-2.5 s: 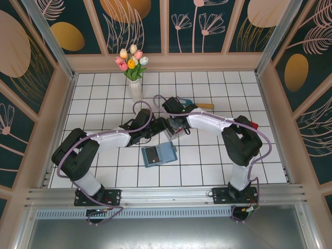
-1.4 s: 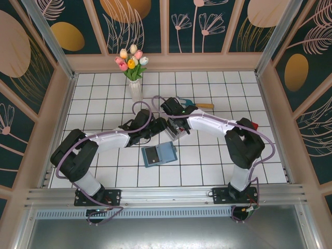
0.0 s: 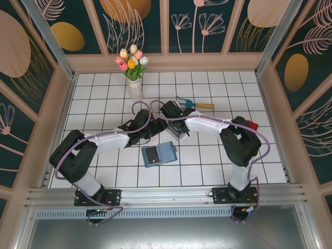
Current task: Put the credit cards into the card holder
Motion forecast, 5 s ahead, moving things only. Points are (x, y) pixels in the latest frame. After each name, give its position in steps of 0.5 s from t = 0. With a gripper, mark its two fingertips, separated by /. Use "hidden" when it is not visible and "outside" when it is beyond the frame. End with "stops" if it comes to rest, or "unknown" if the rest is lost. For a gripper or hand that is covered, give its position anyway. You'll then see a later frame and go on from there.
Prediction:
clear plastic card box: (179, 126) (179, 126) (178, 126) (174, 126) stops
robot's right gripper: (182, 120)/(185, 118) (182, 119)/(186, 117) (181, 121)/(185, 119) (176, 123)/(178, 123) (174, 125)/(178, 124) (173, 125)/(179, 123) (176, 123)/(179, 121) stops

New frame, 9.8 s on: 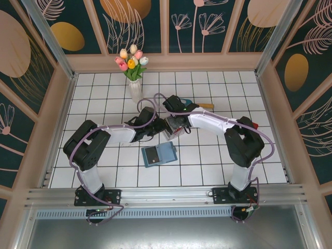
robot's right gripper: (176, 122)/(181, 119) (174, 123)/(179, 122) (170, 123)/(174, 122) (168, 124)/(174, 123) (168, 124)/(173, 123) (167, 121)/(172, 121) (168, 122)/(174, 122) (168, 124)/(172, 123) (167, 123)/(172, 123) (169, 122)/(171, 122) (170, 120)/(172, 120)

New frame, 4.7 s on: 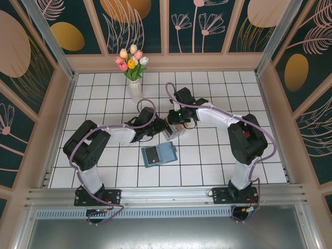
red credit card: (173, 123) (173, 123) (174, 123) (174, 123) (174, 123) (173, 124) (172, 123) (172, 123) (172, 122) (174, 119) (177, 115)
robot's right gripper: (170, 121)/(171, 121) (172, 119)/(173, 119) (172, 121)/(174, 121) (175, 121)/(180, 120) (173, 123)/(177, 122) (168, 124)/(174, 124) (168, 124)/(173, 124) (166, 122)/(171, 122) (168, 121)/(171, 121) (174, 117)/(175, 117) (181, 110)/(181, 110)

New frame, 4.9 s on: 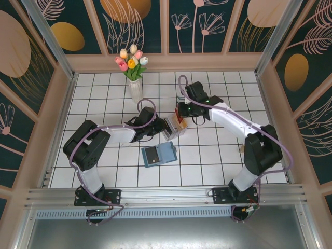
red credit card: (179, 114) (171, 119) (175, 120) (176, 120) (169, 118) (165, 118) (159, 135) (156, 148) (158, 152) (158, 152) (161, 153)
robot's left gripper: (160, 127)/(164, 125) (160, 127)/(164, 125) (160, 127)/(164, 125) (155, 124)/(164, 120) (157, 123)/(163, 119) (163, 117)/(164, 117) (154, 131)/(154, 131) (154, 149)/(154, 149) (156, 152)/(156, 152) (157, 152)/(157, 152) (159, 153)/(159, 153)
robot's right gripper: (180, 111)/(181, 111) (172, 117)/(173, 117) (178, 119)/(178, 119) (180, 114)/(180, 114) (173, 117)/(173, 117) (171, 115)/(171, 115) (176, 130)/(181, 131) (174, 143)/(179, 144) (175, 147)/(179, 148) stops

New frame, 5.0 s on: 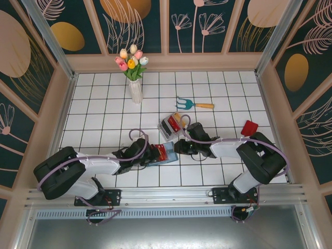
robot's left gripper: (159, 153)/(159, 153) (156, 155)/(156, 155) (160, 153)/(161, 153) (163, 153)/(164, 152) (159, 155)/(163, 154) (163, 155)/(169, 152) (159, 154)/(168, 151) (141, 142)/(152, 136) (140, 139)/(150, 132) (143, 138)/(152, 130) (143, 138)/(153, 130)
robot's right gripper: (174, 149)/(177, 149) (174, 149)/(177, 149) (174, 148)/(177, 148) (174, 148)/(176, 148) (174, 149)/(176, 150) (174, 150)/(176, 150) (176, 148)/(179, 149) (171, 125)/(178, 124) (167, 127)/(173, 123) (167, 128)/(173, 124) (169, 126)/(174, 123)

